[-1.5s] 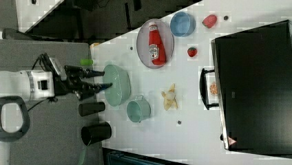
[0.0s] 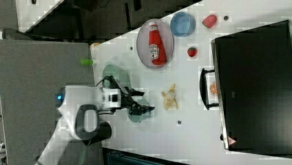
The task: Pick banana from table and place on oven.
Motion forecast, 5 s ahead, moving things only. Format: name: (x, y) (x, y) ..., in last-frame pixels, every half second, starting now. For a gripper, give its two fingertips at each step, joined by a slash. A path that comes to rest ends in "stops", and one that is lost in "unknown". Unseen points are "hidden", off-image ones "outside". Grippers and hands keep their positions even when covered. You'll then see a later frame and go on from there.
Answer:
peeled plush banana: (170, 97) (170, 97) (171, 100) (168, 101) (160, 98) (145, 99) (125, 103) (114, 107) (173, 108) (232, 108) (255, 99)
black robot gripper: (145, 93)/(155, 108) (154, 91)/(165, 105) (163, 98)/(174, 109) (165, 100)/(175, 109) (157, 98)/(166, 104) (143, 99)/(152, 105) (123, 102)/(133, 110) (112, 106)/(123, 115) (172, 108)/(183, 117) (231, 111)/(243, 120) (235, 101)/(250, 114)

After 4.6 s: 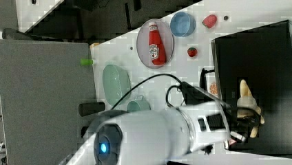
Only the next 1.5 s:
peeled plush banana: (248, 108) (257, 95) (261, 90) (260, 90)
black robot gripper: (248, 112)/(260, 121) (230, 97)/(245, 111) (182, 91)/(198, 109) (111, 92)/(125, 113)

